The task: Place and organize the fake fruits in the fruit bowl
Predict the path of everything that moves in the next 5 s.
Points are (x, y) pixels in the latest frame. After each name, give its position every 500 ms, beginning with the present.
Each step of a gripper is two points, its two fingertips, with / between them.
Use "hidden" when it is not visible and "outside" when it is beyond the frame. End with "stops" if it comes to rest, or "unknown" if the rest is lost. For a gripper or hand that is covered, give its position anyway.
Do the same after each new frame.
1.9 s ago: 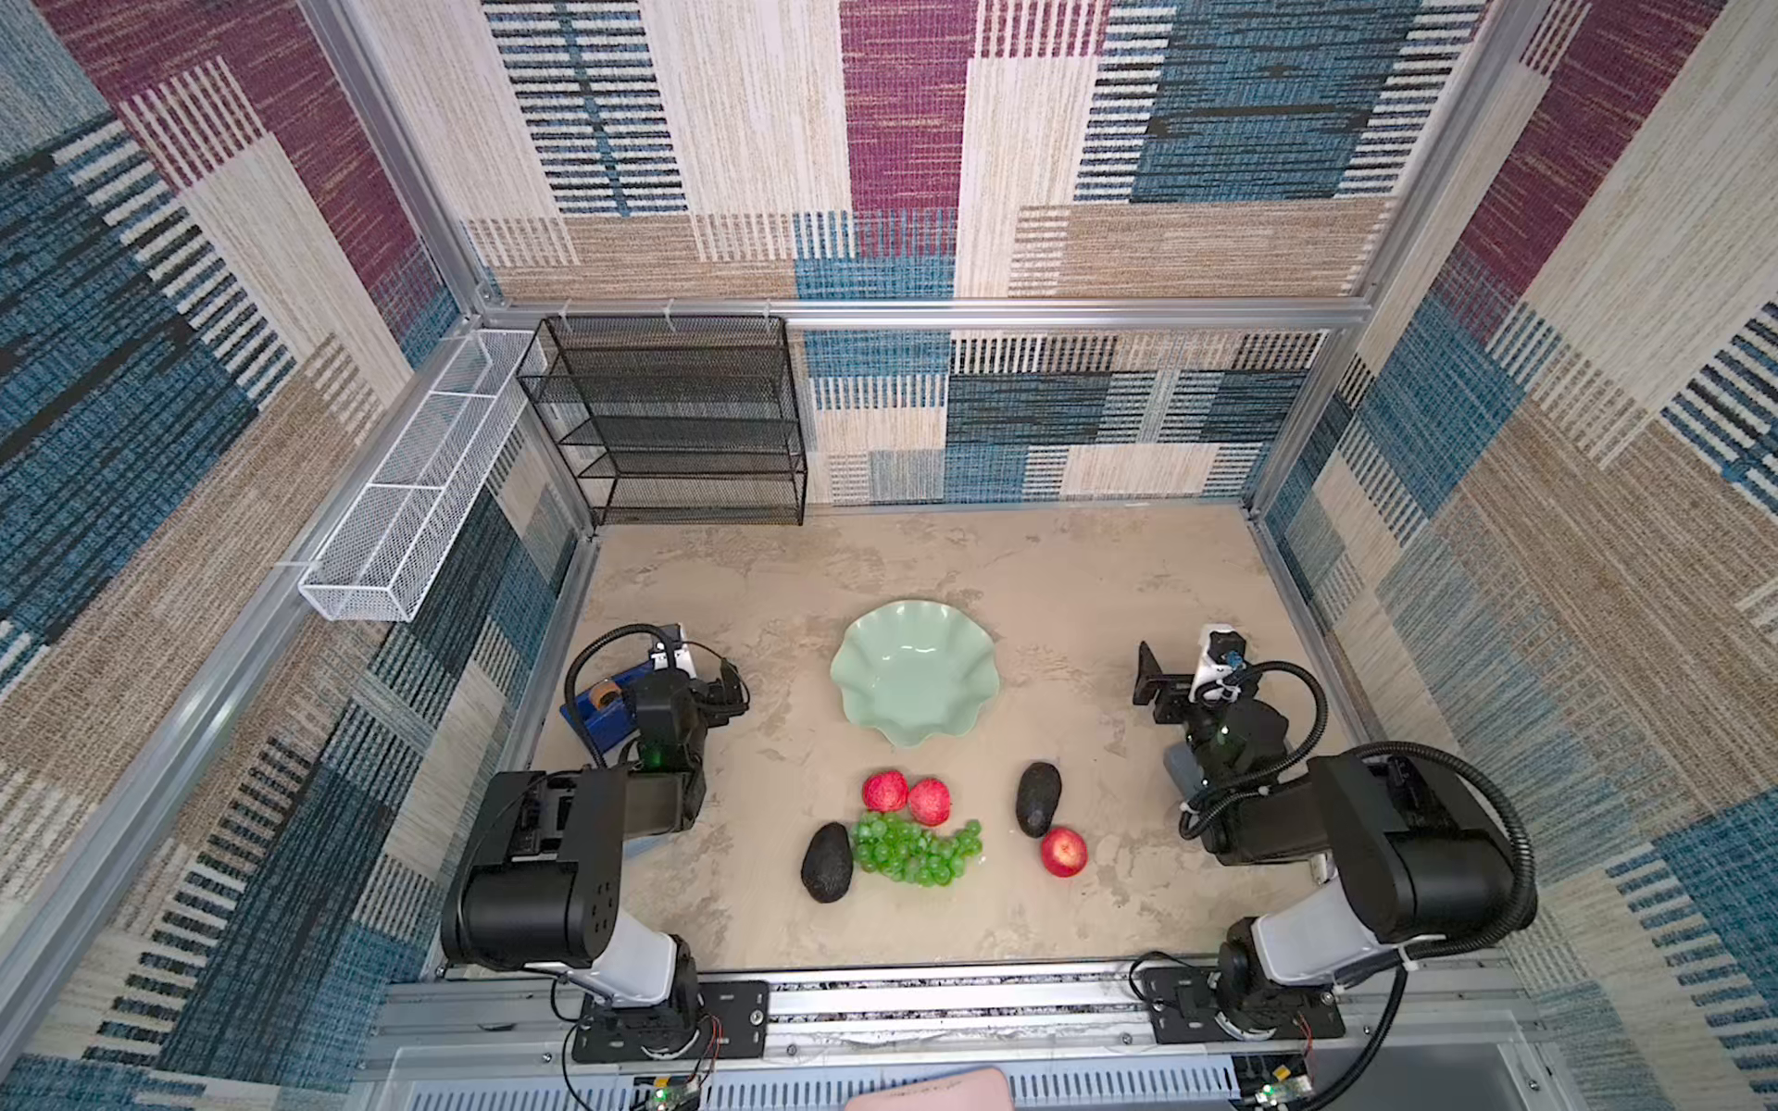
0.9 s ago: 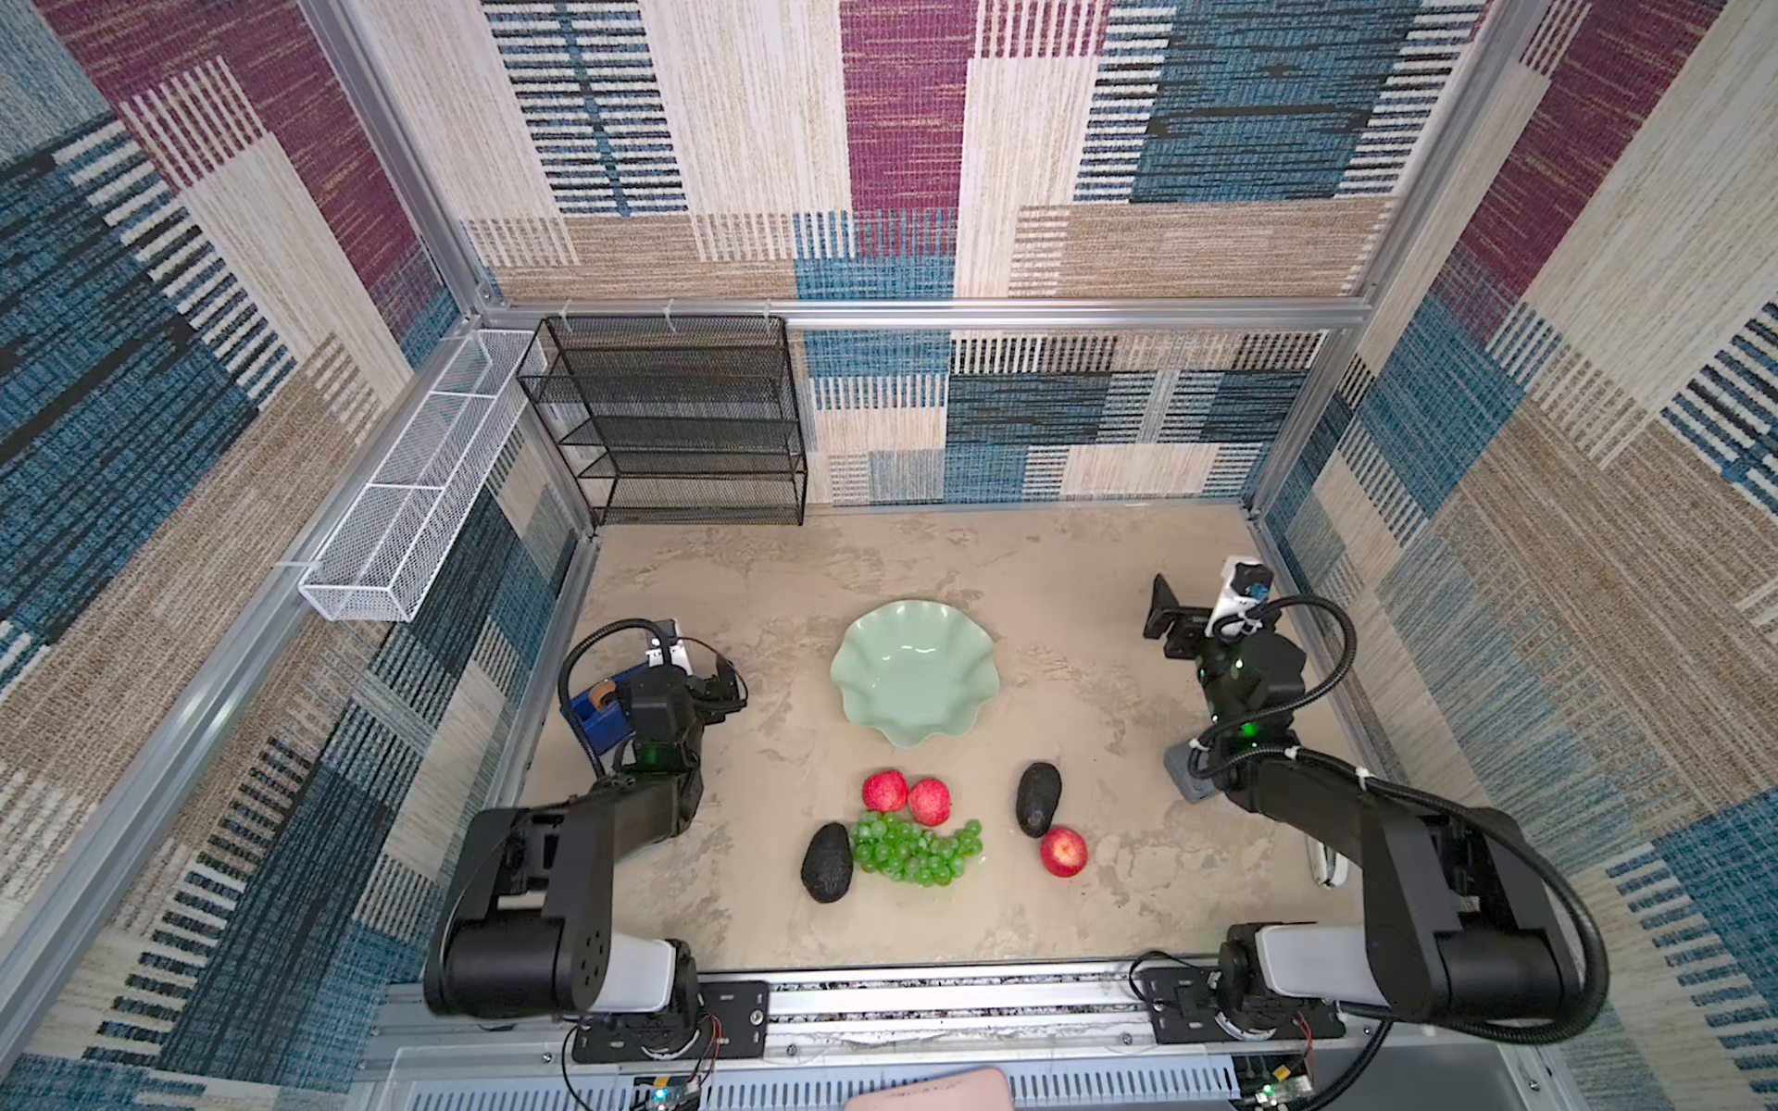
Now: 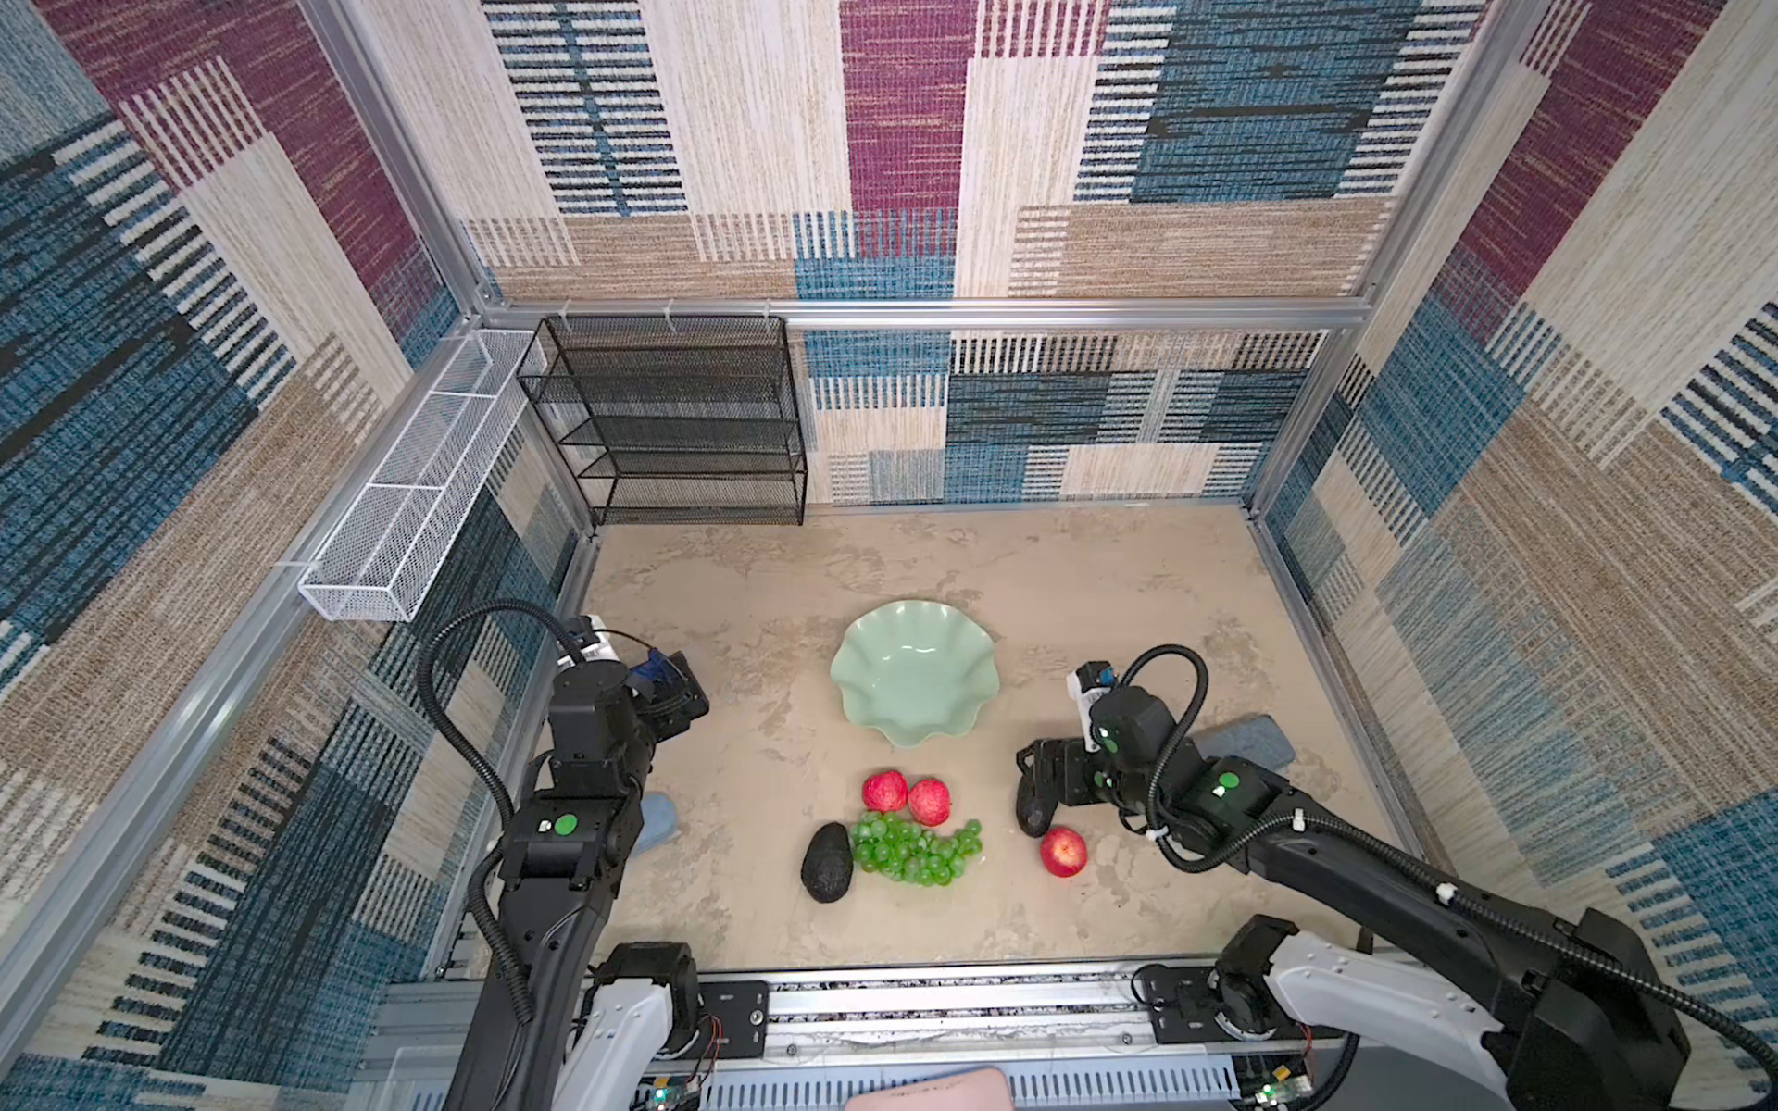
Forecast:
red-yellow apple: (1064, 850) hidden (1045, 819) (995, 739) hidden hidden (895, 653) stops
dark avocado: (828, 861) (828, 861) (828, 861) (828, 861) (828, 861) (828, 861) (828, 861) (824, 863) (824, 843) (853, 761) (922, 665)
robot's left gripper: (604, 691)/(681, 658) (615, 698)/(687, 663) (605, 701)/(678, 664) (606, 707)/(679, 670) (662, 759)/(723, 731) (712, 789)/(765, 762) (764, 841)/(820, 825) (789, 852)/(843, 845) (803, 862)/(838, 858) (845, 731)/(883, 729) (916, 642)/(951, 647)
robot's right gripper: (1020, 757)/(1082, 752) (1021, 853)/(1082, 848) (1035, 842)/(1072, 840) (936, 697)/(971, 690) (880, 660)/(909, 650) (875, 657)/(915, 644) (913, 611)/(975, 595) (949, 645)/(1014, 631) (949, 650)/(1013, 637) (967, 663)/(1031, 649) (1017, 702)/(1082, 693)

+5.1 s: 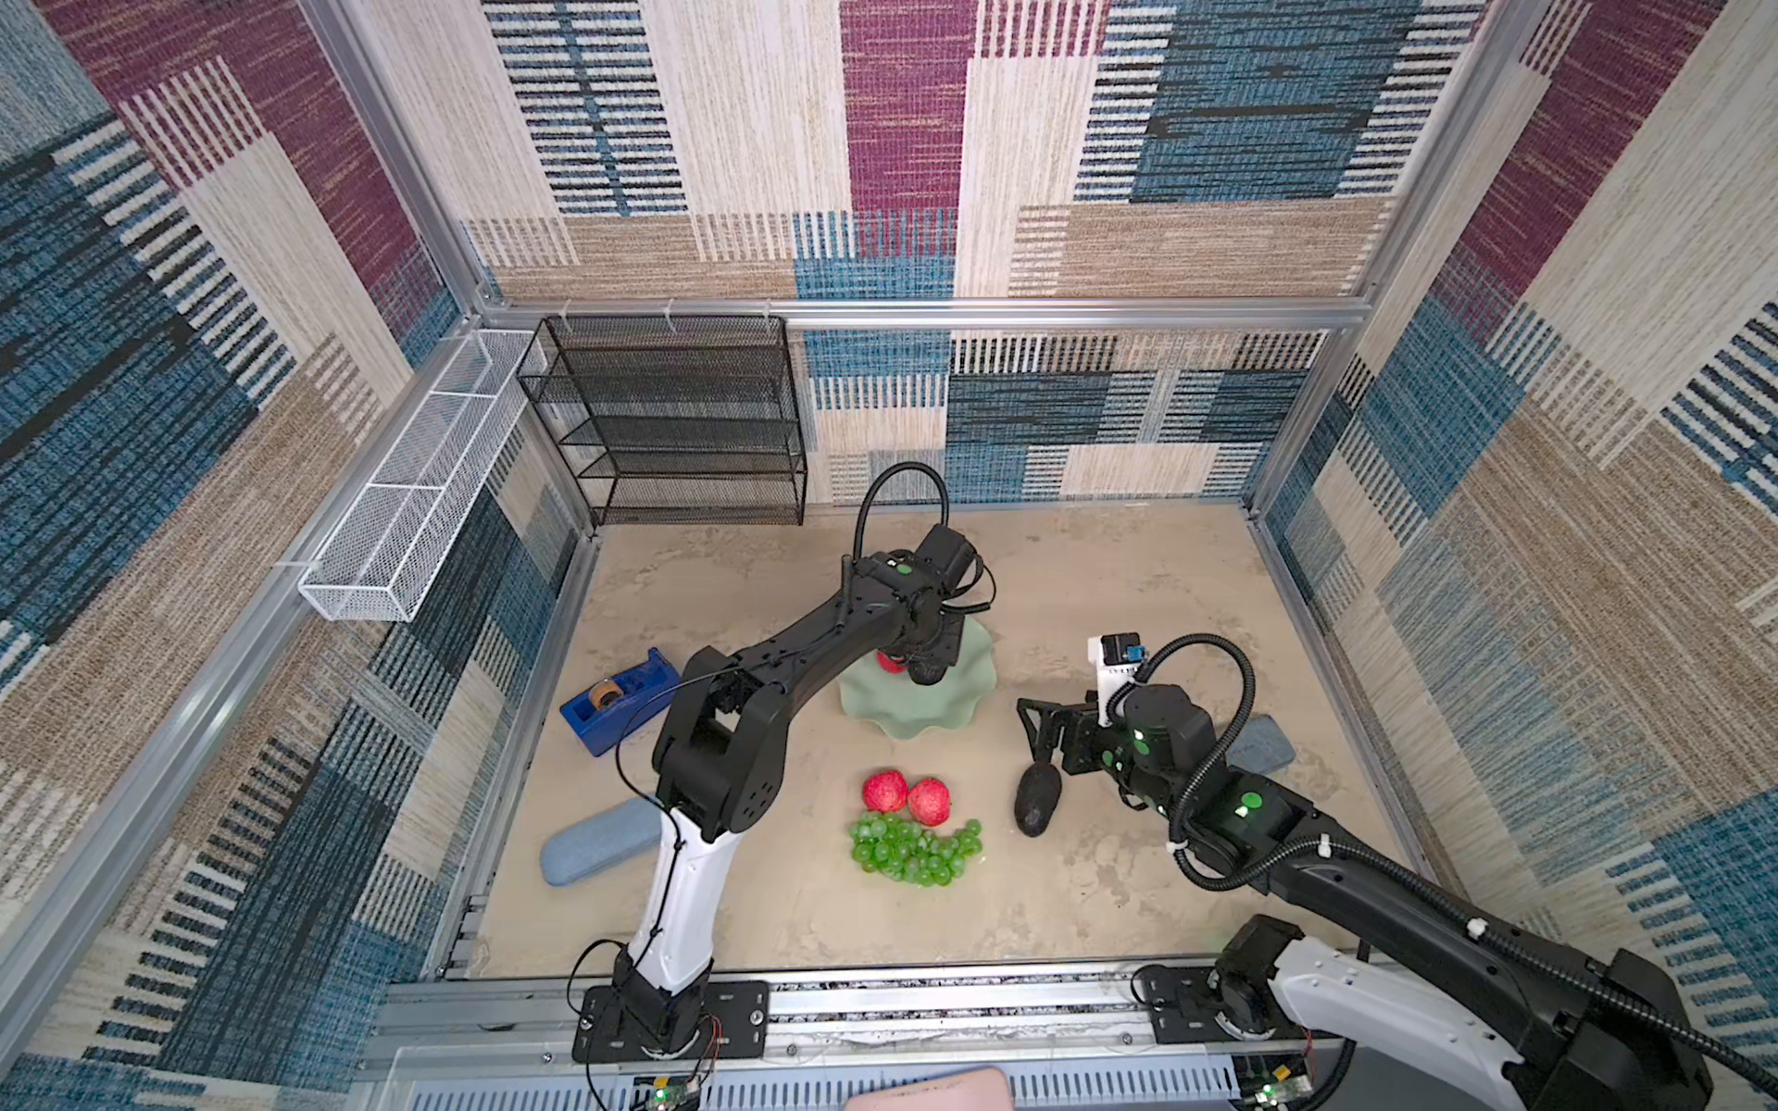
dark avocado: (931, 653) (917, 667) (914, 669) (914, 669) (914, 669) (907, 671) (897, 674) stops
dark avocado: (1036, 797) (1036, 797) (1034, 797) (1027, 784) (967, 692) (946, 675) (938, 682) stops
round red fruit: (886, 792) (886, 792) (886, 792) (886, 792) (886, 792) (886, 792) (886, 792) (883, 791) (880, 764) (912, 659) (915, 640)
robot's left gripper: (914, 644)/(949, 650) (900, 654)/(939, 661) (899, 621)/(940, 625) (773, 677)/(831, 671) (736, 760)/(792, 742) (770, 771)/(824, 757) (827, 775)/(876, 767) (857, 779)/(905, 774) (855, 755)/(886, 753) (906, 623)/(938, 626) (905, 621)/(938, 624)
robot's right gripper: (1019, 705)/(1084, 697) (1016, 724)/(1081, 719) (1020, 766)/(1078, 765) (1010, 775)/(1045, 775) (948, 652)/(984, 647) (924, 644)/(970, 640) (937, 607)/(1001, 602) (988, 666)/(1053, 660) (996, 674)/(1061, 669) (1008, 686)/(1074, 682) (1018, 693)/(1085, 690)

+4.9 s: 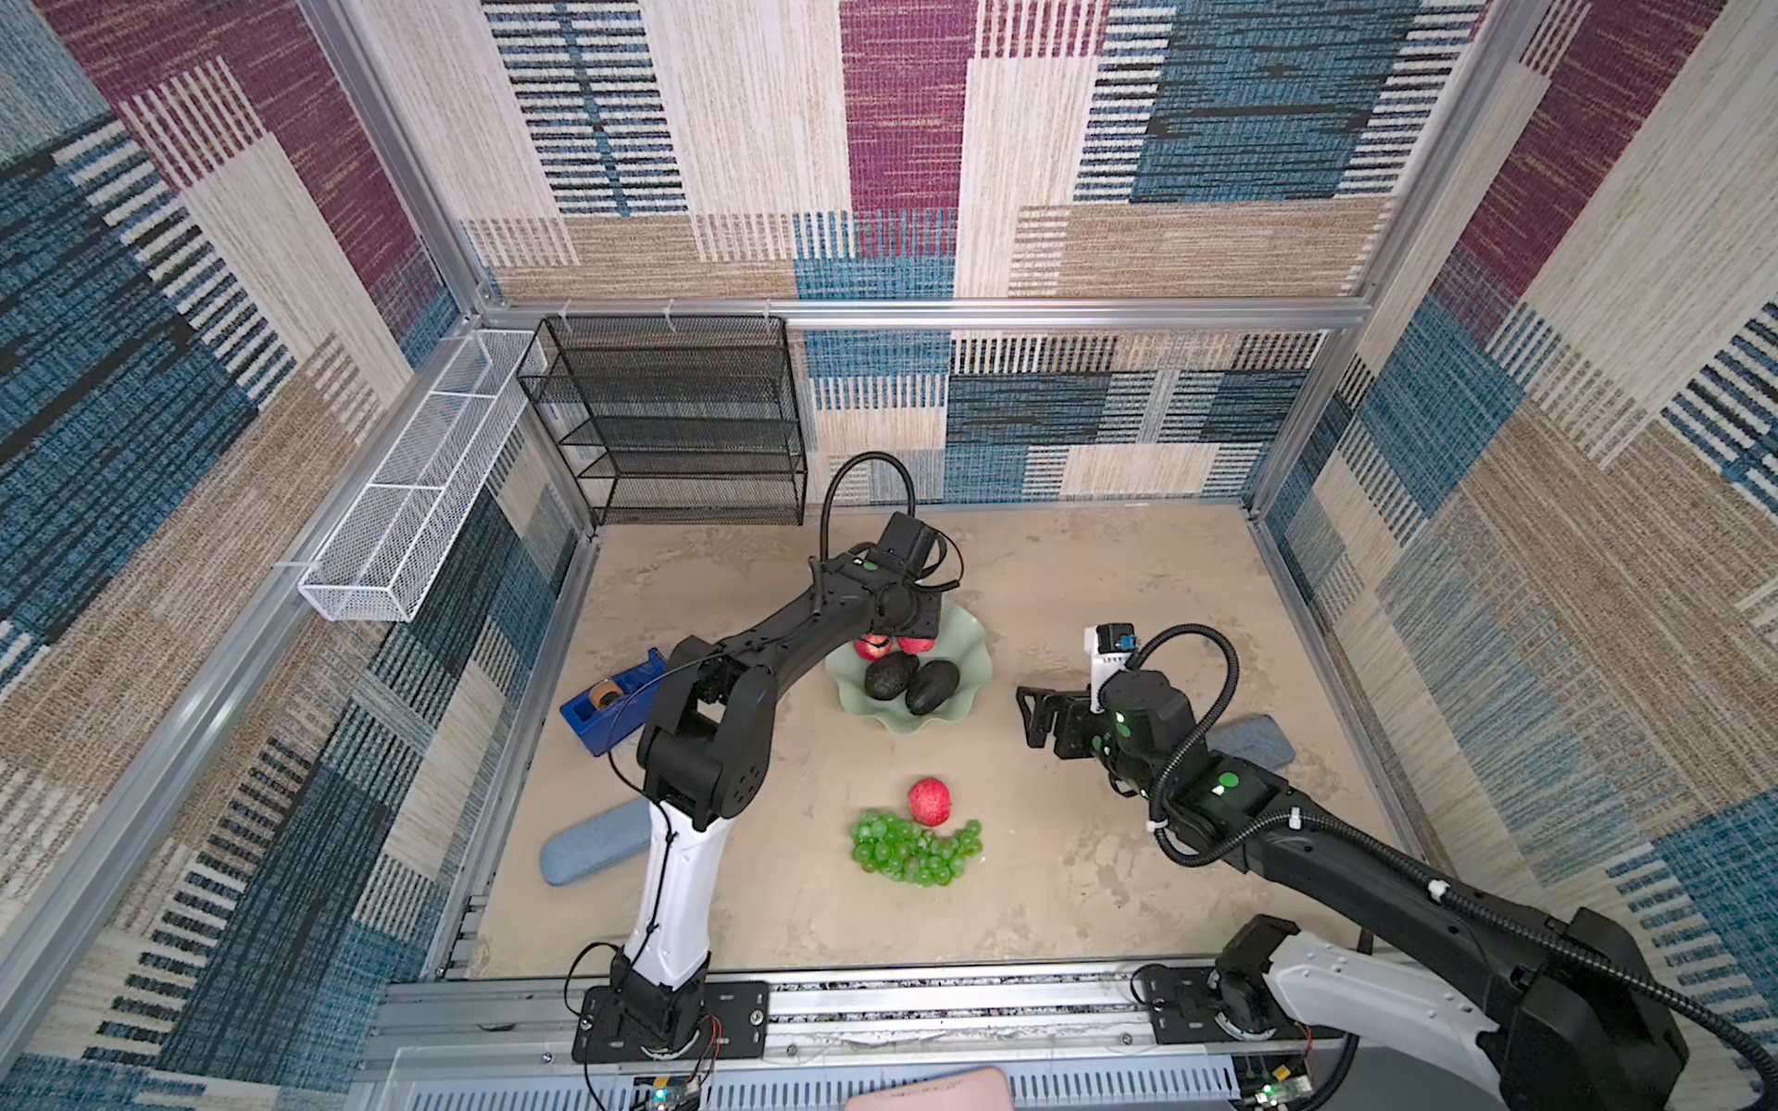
round red fruit: (928, 800) (928, 800) (928, 800) (936, 792) hidden hidden hidden (950, 636) stops
bunch of green grapes: (914, 847) (914, 847) (914, 847) (914, 847) (914, 847) (914, 847) (914, 847) (914, 847) (908, 845) (901, 842) (919, 790)
robot's left gripper: (906, 617)/(936, 620) (901, 598)/(942, 599) (794, 671)/(845, 659) (725, 745)/(776, 722) (717, 753)/(769, 728) (704, 767)/(758, 741) (726, 767)/(778, 751) (768, 748)/(817, 748) (808, 752)/(849, 768) (806, 756)/(845, 778) (793, 751)/(836, 774)
robot's right gripper: (1019, 692)/(1085, 690) (998, 716)/(1060, 710) (923, 813)/(981, 794) (914, 798)/(948, 789) (950, 717)/(981, 708) (939, 646)/(968, 633) (919, 639)/(964, 617) (924, 763)/(972, 715) (897, 884)/(930, 817) (876, 865)/(902, 822) (883, 812)/(900, 791)

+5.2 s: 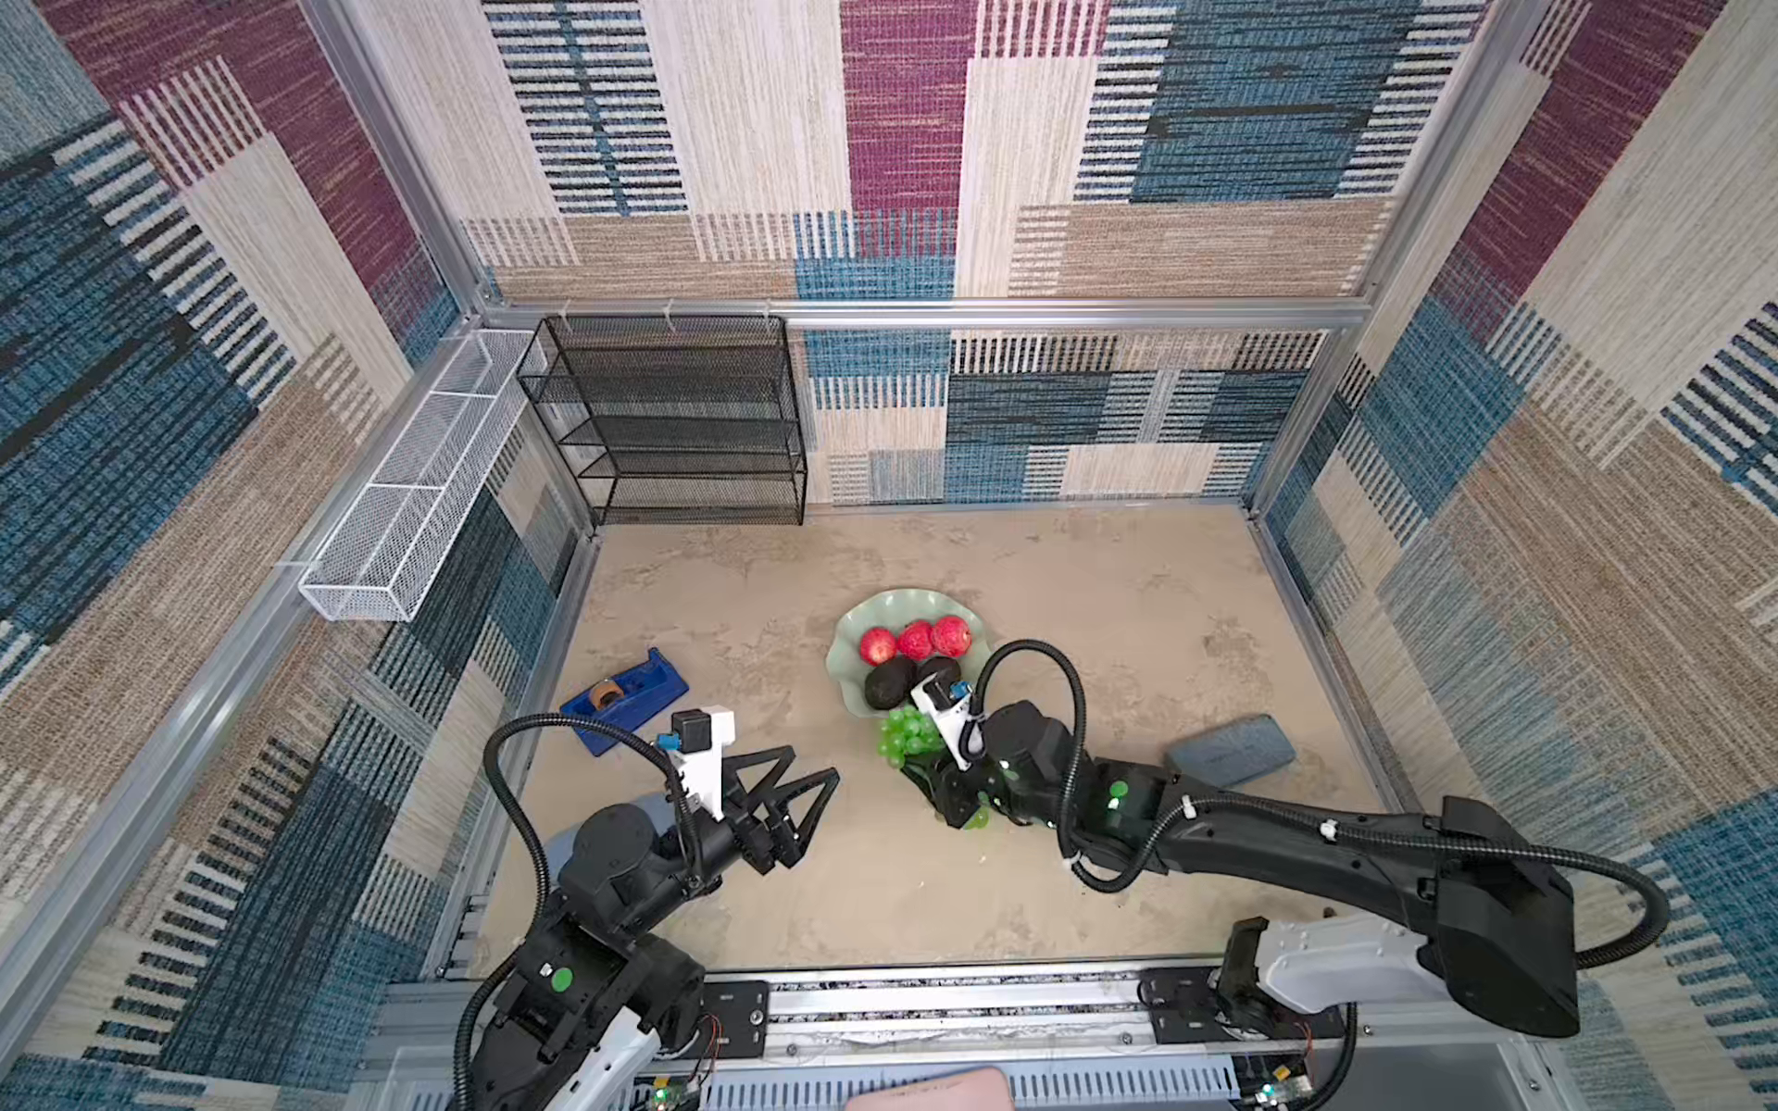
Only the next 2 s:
bunch of green grapes: (928, 764) (928, 650) (906, 661) stops
robot's left gripper: (794, 751)/(836, 774) (795, 750)/(838, 772) (790, 750)/(834, 771) (778, 749)/(829, 765) (662, 711)/(739, 700)
robot's right gripper: (898, 762)/(917, 744) (904, 636)/(927, 626) (875, 649)/(909, 634) (882, 635)/(942, 608) (1082, 629)/(1160, 627)

